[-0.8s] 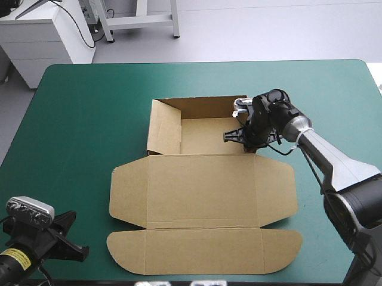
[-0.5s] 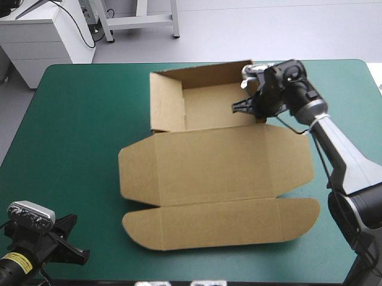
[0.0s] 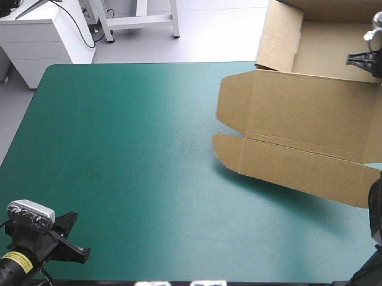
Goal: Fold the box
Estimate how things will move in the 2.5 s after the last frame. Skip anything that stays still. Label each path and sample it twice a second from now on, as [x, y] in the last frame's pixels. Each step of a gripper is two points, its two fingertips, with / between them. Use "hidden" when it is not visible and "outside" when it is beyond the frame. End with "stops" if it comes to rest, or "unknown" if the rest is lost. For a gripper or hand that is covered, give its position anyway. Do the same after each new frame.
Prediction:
brown cardboard box: [324, 98] [341, 131] [333, 137] stops
left gripper: [76, 213]/[90, 250] [76, 213]/[90, 250] [77, 207]/[91, 246] [78, 210]/[91, 248] [82, 212]/[94, 252] [83, 215]/[93, 260]
right gripper: [381, 70]/[381, 71] [381, 107]/[381, 109] [374, 108]/[381, 113] [344, 83]/[371, 84] [297, 164]/[326, 147] [303, 225]/[328, 191]

